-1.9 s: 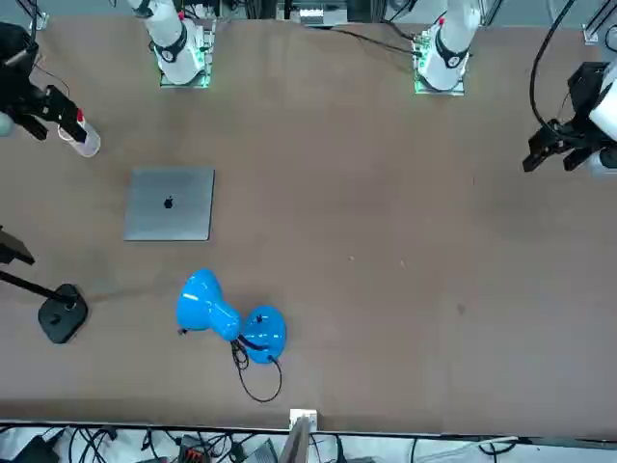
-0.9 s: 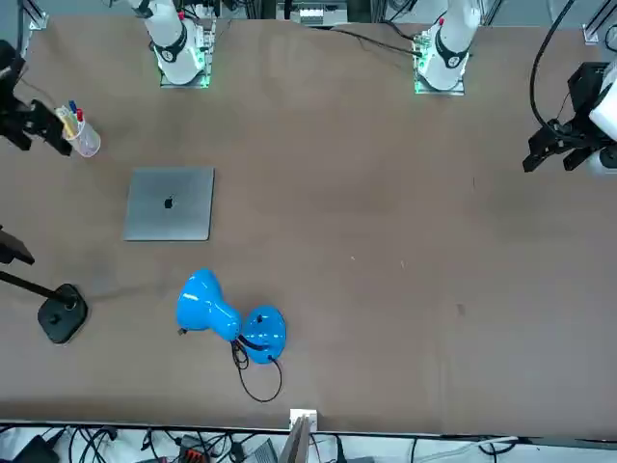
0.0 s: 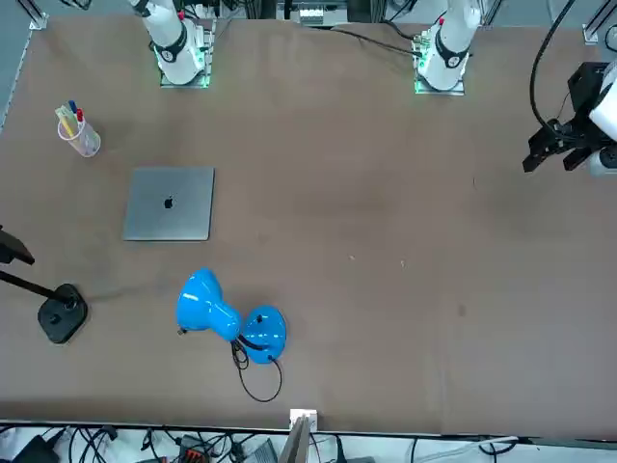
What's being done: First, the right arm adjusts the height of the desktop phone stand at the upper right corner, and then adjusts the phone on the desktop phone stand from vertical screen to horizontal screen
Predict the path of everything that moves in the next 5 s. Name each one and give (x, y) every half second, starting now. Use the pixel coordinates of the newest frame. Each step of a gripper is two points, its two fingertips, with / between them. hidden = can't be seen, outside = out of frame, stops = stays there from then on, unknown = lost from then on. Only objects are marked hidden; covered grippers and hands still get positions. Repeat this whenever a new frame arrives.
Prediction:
black smartphone: (10, 247) (10, 247) (10, 247) (10, 247) (10, 247) (10, 247) (8, 246) (8, 245) (11, 246) (18, 248) (23, 250)
left gripper: outside outside outside outside outside outside outside outside (3, 258)/(0, 274) (9, 260)/(4, 276) (16, 263)/(11, 279)

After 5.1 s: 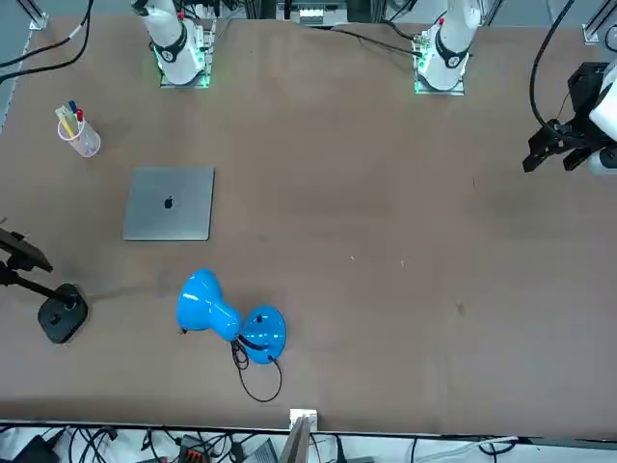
left gripper: (17, 263)/(13, 280) (25, 266)/(20, 283) (30, 268)/(25, 285) (21, 265)/(23, 287) (13, 262)/(21, 290) outside outside (30, 256)/(8, 263) (57, 262)/(37, 273) (62, 266)/(50, 283) (55, 263)/(54, 288)

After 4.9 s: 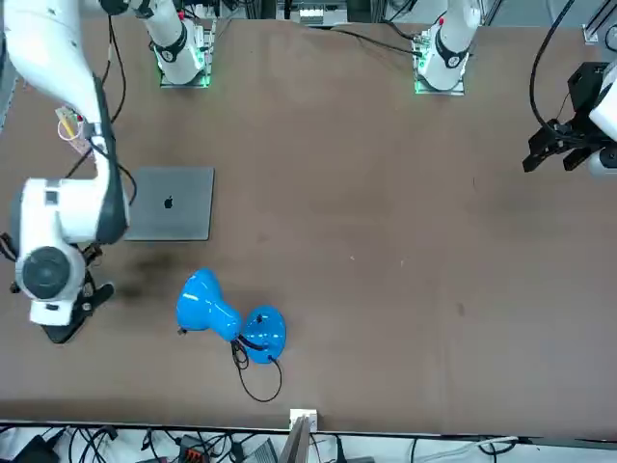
left gripper: (58, 265)/(60, 289) (46, 257)/(39, 283) (40, 253)/(31, 276) (39, 250)/(29, 272) (36, 247)/(28, 267) (35, 246)/(27, 265) (34, 246)/(27, 262) (34, 249)/(28, 264) (35, 251)/(28, 265) stops

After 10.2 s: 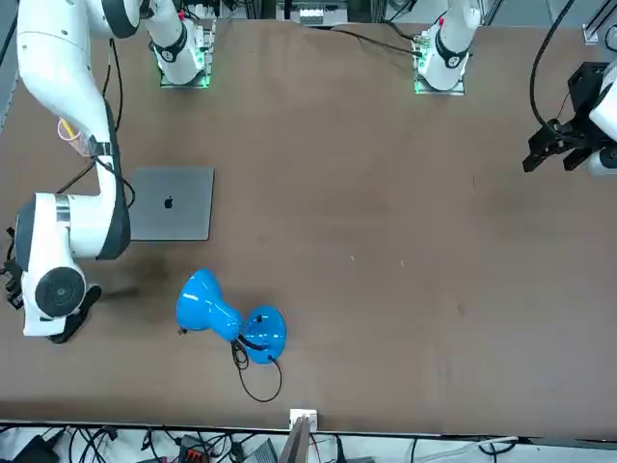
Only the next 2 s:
left gripper: (47, 249)/(22, 272) (64, 249)/(42, 278) (58, 238)/(27, 249) (60, 216)/(23, 218) (70, 183)/(29, 186)

